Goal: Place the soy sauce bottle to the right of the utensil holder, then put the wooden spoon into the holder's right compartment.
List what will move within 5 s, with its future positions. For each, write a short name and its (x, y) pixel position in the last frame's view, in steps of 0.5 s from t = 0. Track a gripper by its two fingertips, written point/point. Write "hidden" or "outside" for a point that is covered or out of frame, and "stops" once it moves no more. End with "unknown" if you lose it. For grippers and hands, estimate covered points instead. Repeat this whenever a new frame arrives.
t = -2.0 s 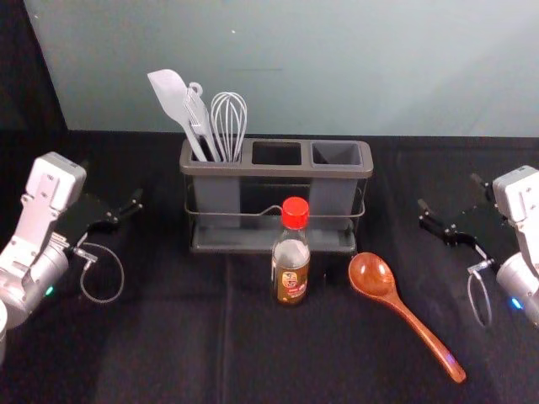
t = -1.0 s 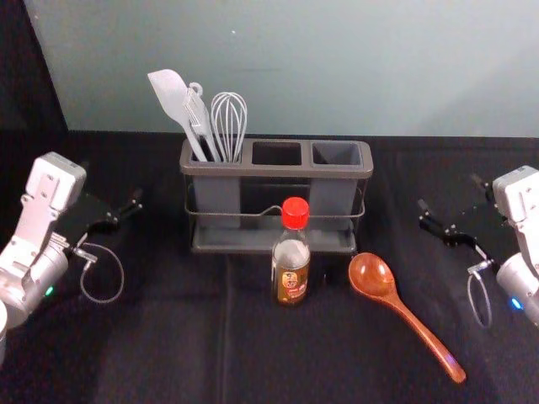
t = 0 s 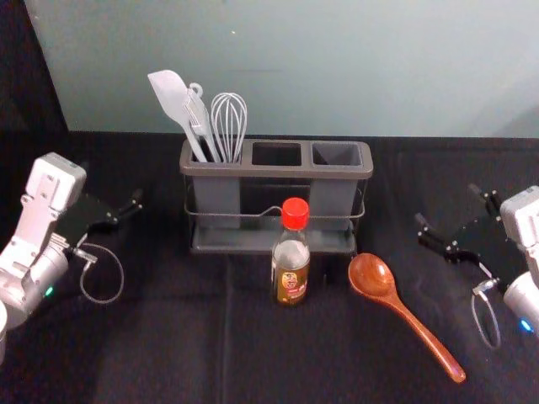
soy sauce bottle with red cap: (291, 253) (291, 253) (291, 253) (291, 253) (291, 253) (291, 253) (292, 253) (294, 249) (317, 240) (383, 235) (420, 224)
robot's right gripper: (419, 219)/(468, 190) (401, 248)/(450, 211) (357, 260)/(404, 218) (304, 248)/(348, 208) (278, 228)/(321, 191) (268, 225)/(311, 189) (269, 222)/(302, 193) (278, 213)/(294, 199) (298, 202)/(315, 187) (381, 200)/(399, 187) (435, 179)/(454, 170)

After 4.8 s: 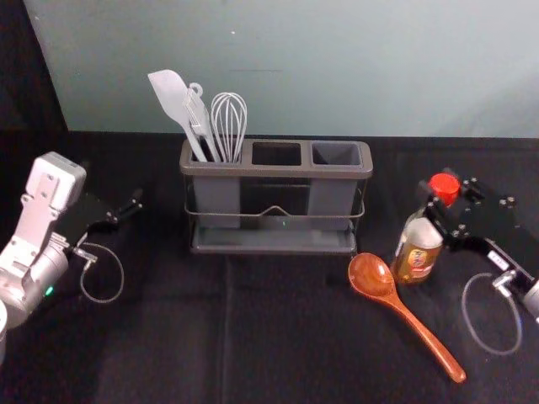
soy sauce bottle with red cap: (424, 231) (415, 214) (406, 196) (395, 189) (386, 193) stops
robot's right gripper: (421, 189)/(440, 178) (434, 164)/(453, 155) (409, 151)/(427, 144) (395, 146)/(413, 140) (385, 143)/(428, 126) (397, 136)/(450, 112) (380, 222)/(429, 190) (367, 277)/(411, 246) (367, 276)/(411, 245) (366, 284)/(410, 255) (376, 317)/(419, 289)

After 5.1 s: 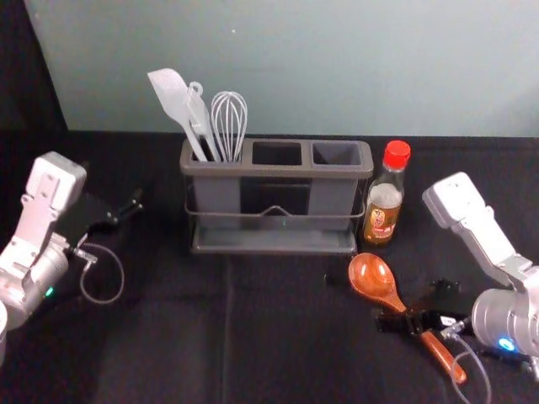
wooden spoon: (402, 311) (402, 311) (402, 311) (402, 311) (402, 311) (406, 308) (405, 285) (403, 265) (401, 256) (399, 249) (397, 233)
robot's right gripper: (376, 318)/(419, 290) (365, 304)/(407, 281) (357, 293)/(399, 270) (349, 291)/(390, 267) (347, 292)/(387, 266) (352, 285)/(386, 263) (353, 275)/(388, 249) (358, 222)/(400, 194) (354, 223)/(396, 194) (355, 222)/(397, 194) (356, 215)/(399, 187)

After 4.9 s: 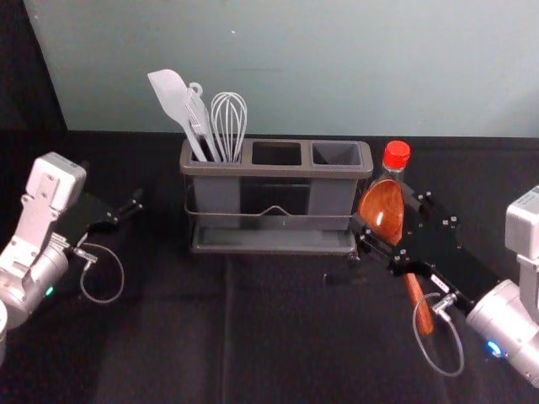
wooden spoon: (400, 247) (384, 176) (350, 109) (329, 68) (319, 65) (321, 86) (326, 112) (332, 137) (333, 141) (328, 153) (327, 156)
robot's right gripper: (355, 221)/(397, 193) (339, 151)/(383, 119) (302, 89)/(347, 52) (281, 36)/outside (274, 38)/(320, 6) (282, 56)/(327, 29) (291, 95)/(334, 69) (295, 112)/(337, 86) (297, 115)/(339, 89) (289, 120)/(339, 89) (291, 111)/(343, 79)

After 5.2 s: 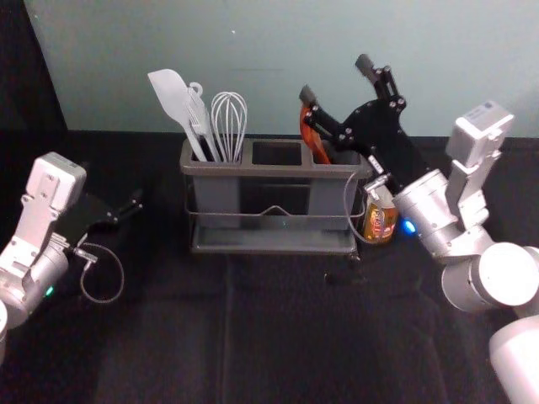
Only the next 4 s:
robot's right gripper: (304, 92)/(359, 61) (365, 78)/(426, 48) (452, 96)/(519, 74) (467, 123)/(532, 105) (449, 173)/(505, 150) (431, 193)/(482, 166) (437, 184)/(490, 158) (433, 195)/(485, 171) (432, 194)/(484, 170)

